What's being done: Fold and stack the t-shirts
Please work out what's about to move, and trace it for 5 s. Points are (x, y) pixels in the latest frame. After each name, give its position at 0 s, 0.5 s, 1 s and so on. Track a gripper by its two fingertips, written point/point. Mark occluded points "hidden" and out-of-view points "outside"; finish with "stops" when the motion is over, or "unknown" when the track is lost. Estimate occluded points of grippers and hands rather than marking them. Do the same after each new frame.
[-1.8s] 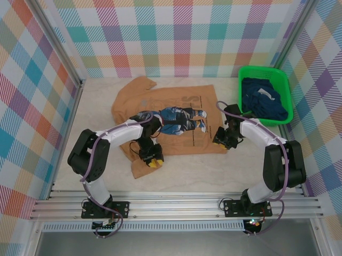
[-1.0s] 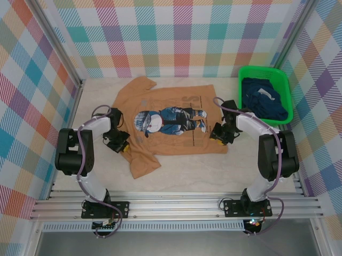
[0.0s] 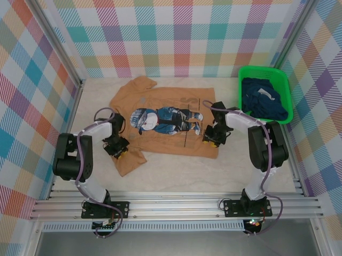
orange printed t-shirt: (159, 123) (162, 125) (165, 126) (166, 127) (163, 127) stops
robot's left gripper: (121, 156)/(123, 154) (135, 163)/(139, 161) (126, 112)/(128, 109) (118, 113)/(120, 110) (116, 121)/(121, 116) (127, 188)/(133, 183) (133, 186)/(137, 182) (131, 182)/(131, 182) (128, 185)/(128, 185) (126, 188)/(126, 188) (126, 192)/(126, 192)
robot's right gripper: (206, 143)/(211, 145) (221, 148)/(226, 151) (212, 129)/(218, 132) (203, 122)/(209, 126) (208, 126)/(213, 130) (213, 149)/(219, 153) (214, 152)/(220, 156) (222, 156)/(227, 160) (221, 158)/(226, 161) (224, 159)/(224, 159) (227, 165)/(227, 165)

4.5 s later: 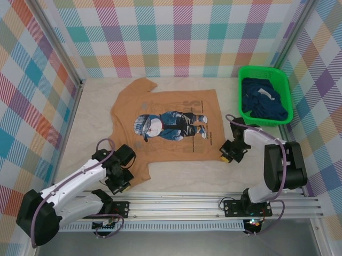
orange printed t-shirt: (161, 129) (162, 128) (162, 128) (163, 123) (163, 121) stops
robot's left gripper: (126, 189)/(126, 189) (127, 190)/(127, 190) (133, 146)/(133, 146) (130, 119)/(130, 119) (124, 112)/(124, 112) (124, 111)/(124, 111) (125, 112)/(125, 112) (119, 114)/(127, 110) (112, 149)/(118, 144) (113, 148)/(115, 147) (109, 142)/(109, 142)
robot's right gripper: (224, 160)/(224, 160) (227, 165)/(227, 165) (225, 154)/(225, 154) (224, 140)/(224, 140) (224, 134)/(224, 134) (223, 131)/(223, 131) (222, 130)/(222, 130) (219, 127)/(224, 131) (220, 138)/(225, 142) (220, 144)/(225, 147) (224, 147)/(227, 149)

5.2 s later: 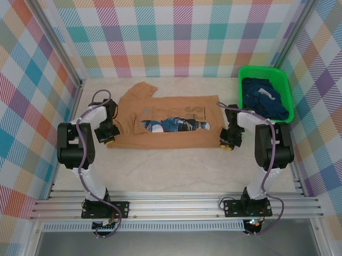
robot's left gripper: (108, 143)/(108, 143) (105, 141)/(108, 139) (101, 155)/(103, 150) (107, 150)/(108, 146) (104, 147)/(104, 147) (98, 155)/(99, 153) (113, 152)/(117, 149) (106, 153)/(108, 152) (98, 150)/(101, 149) (106, 164)/(109, 160) (104, 159)/(105, 156)
robot's right gripper: (224, 147)/(227, 148) (224, 143)/(230, 145) (216, 141)/(221, 144) (215, 141)/(220, 144) (217, 141)/(220, 143) (219, 145)/(220, 145) (217, 141)/(220, 142) (215, 144)/(217, 145) stops

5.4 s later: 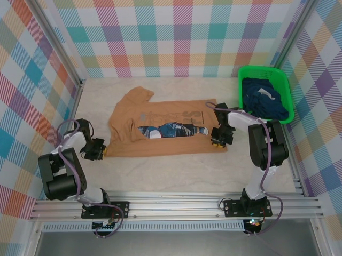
orange printed t-shirt: (162, 126) (162, 126) (162, 126) (162, 126) (162, 126) (162, 127) (162, 127) (163, 127) (163, 127) (163, 130) (165, 134)
robot's left gripper: (103, 156)/(104, 153) (104, 161)/(105, 158) (104, 158)/(104, 154) (106, 157)/(106, 157) (100, 153)/(100, 153) (103, 156)/(103, 156) (107, 146)/(110, 143) (119, 150)/(120, 149) (117, 145)/(119, 144) (121, 150)/(122, 149) (118, 161)/(122, 158)
robot's right gripper: (216, 145)/(218, 146) (216, 145)/(218, 146) (216, 145)/(218, 146) (216, 145)/(218, 146) (218, 146)/(218, 146) (217, 146)/(219, 147) (217, 139)/(220, 140) (217, 136)/(218, 136) (221, 133)/(222, 133) (213, 149)/(215, 150) (217, 161)/(221, 163)

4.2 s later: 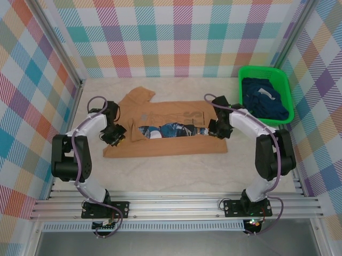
orange printed t-shirt: (162, 127) (164, 132) (165, 136) (166, 139) (166, 139) (166, 139) (166, 139) (166, 139) (166, 139) (166, 141) (164, 147)
robot's left gripper: (120, 143)/(121, 142) (121, 155)/(122, 154) (124, 154)/(130, 150) (134, 152)/(137, 150) (141, 142)/(141, 142) (149, 137)/(154, 136) (147, 137)/(152, 135) (154, 141)/(158, 140) (138, 136)/(141, 134) (127, 158)/(128, 158) (120, 158)/(124, 155)
robot's right gripper: (213, 136)/(215, 136) (214, 152)/(216, 153) (215, 154)/(221, 156) (213, 149)/(219, 151) (213, 149)/(219, 152) (213, 150)/(219, 152) (213, 150)/(219, 152) (213, 150)/(218, 152) (216, 146)/(220, 148) (219, 156)/(221, 157) (219, 156)/(224, 159)

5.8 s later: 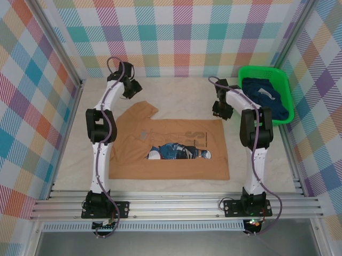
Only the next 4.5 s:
orange printed t-shirt: (164, 147) (164, 147) (164, 147) (164, 147) (164, 147) (164, 147) (164, 150) (165, 156) stops
robot's left gripper: (133, 94)/(138, 90) (134, 99)/(140, 95) (138, 100)/(144, 98) (139, 102)/(144, 100) (141, 105)/(144, 104) (139, 108)/(140, 108) (125, 119)/(125, 119) (114, 144)/(114, 144) (114, 154)/(115, 153) (116, 151)/(116, 151)
robot's right gripper: (218, 116)/(222, 118) (219, 119)/(221, 120) (219, 120)/(219, 120) (219, 121)/(219, 121) (218, 121)/(219, 121) (218, 121)/(218, 121) (220, 120)/(220, 120) (224, 138)/(224, 138) (226, 144)/(229, 146) (215, 147)/(219, 150)

